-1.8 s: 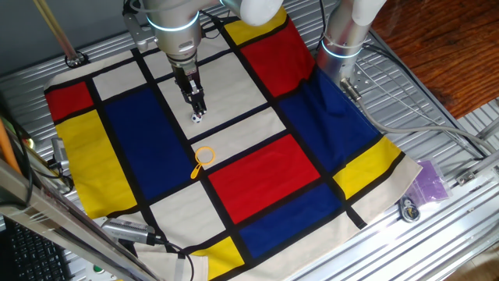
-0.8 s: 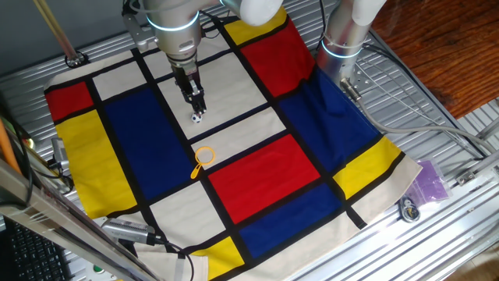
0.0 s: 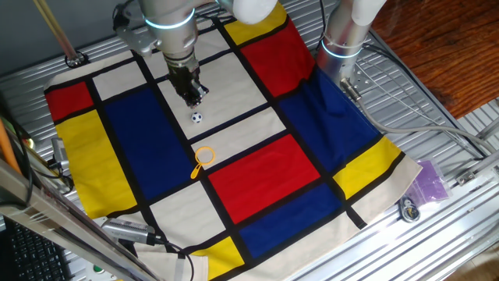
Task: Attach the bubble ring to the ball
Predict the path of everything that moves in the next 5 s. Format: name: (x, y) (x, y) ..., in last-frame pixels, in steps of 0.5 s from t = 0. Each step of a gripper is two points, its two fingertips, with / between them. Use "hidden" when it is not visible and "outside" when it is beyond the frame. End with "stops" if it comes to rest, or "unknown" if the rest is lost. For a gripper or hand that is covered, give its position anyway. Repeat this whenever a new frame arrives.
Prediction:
gripper: (194, 108)/(190, 105) (182, 123)/(182, 123) (181, 131)/(181, 131) (181, 129)/(181, 129) (180, 130)/(180, 130) (180, 130)/(180, 130) (181, 131)/(181, 131) (182, 156)/(177, 154) (190, 166)/(184, 164) (202, 168)/(190, 164) (202, 171)/(190, 167)

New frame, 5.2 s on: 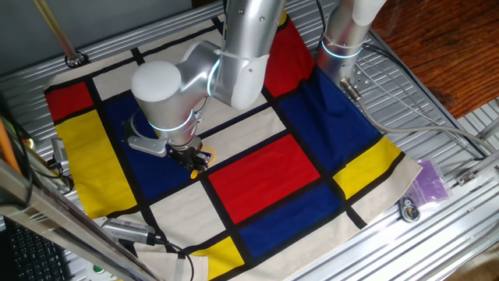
orange bubble ring wand: (203, 161) (203, 161) (197, 152) (192, 142) (190, 130) (191, 123) (193, 122) (195, 122) stops
gripper: (201, 171)/(191, 168) (199, 171)/(193, 169) (195, 167)/(192, 166) (189, 153)/(185, 152) (188, 135)/(184, 134) (188, 131)/(184, 131) (191, 129)/(188, 129) (193, 131)/(190, 130) stops

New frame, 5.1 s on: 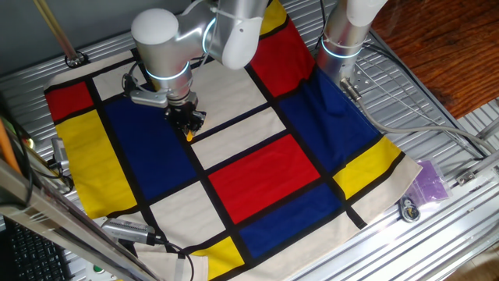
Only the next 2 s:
gripper: (193, 133)/(190, 132) (194, 133)/(188, 133) (192, 132)/(189, 131) (192, 140)/(192, 140) (202, 164)/(202, 164)

